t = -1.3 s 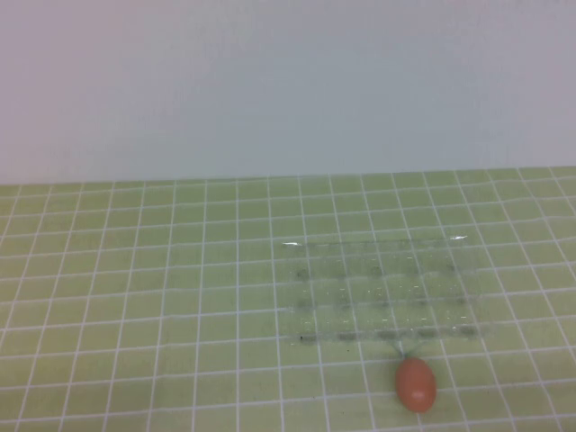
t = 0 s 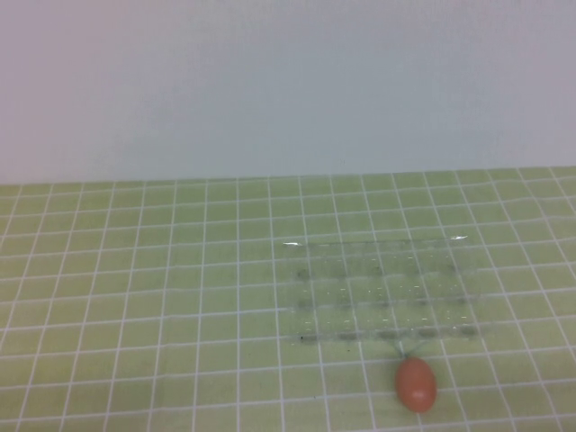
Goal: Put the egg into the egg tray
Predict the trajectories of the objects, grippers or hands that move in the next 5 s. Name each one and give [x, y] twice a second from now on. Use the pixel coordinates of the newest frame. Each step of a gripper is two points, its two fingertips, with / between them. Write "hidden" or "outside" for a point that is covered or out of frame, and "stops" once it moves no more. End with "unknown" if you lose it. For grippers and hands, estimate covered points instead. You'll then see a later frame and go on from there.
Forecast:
brown egg: [416, 384] [416, 384] [416, 384] [416, 384] [416, 384] [416, 384] [416, 385] [415, 385] [414, 386] [396, 349] [378, 311]
black robot gripper: outside outside outside [494, 334]/[526, 319] [427, 343]/[465, 329] [396, 357]/[444, 348] [391, 366]/[441, 360] [392, 371]/[438, 366] [393, 377]/[435, 372] [374, 339]/[415, 334] [355, 301]/[395, 296]

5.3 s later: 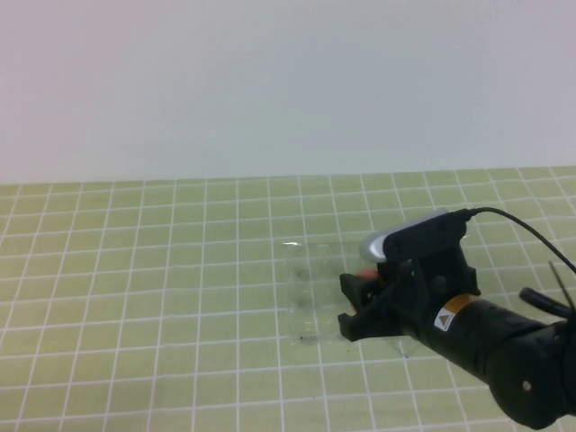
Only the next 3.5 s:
brown egg: [367, 289] [352, 296] [347, 301] [346, 308] [347, 313] stops
black robot gripper: [343, 278]/[383, 273] [326, 284]/[368, 282] [320, 291]/[363, 287] [320, 296]/[362, 293] [314, 298]/[364, 289] [330, 260]/[375, 244] [409, 228]/[431, 207] outside

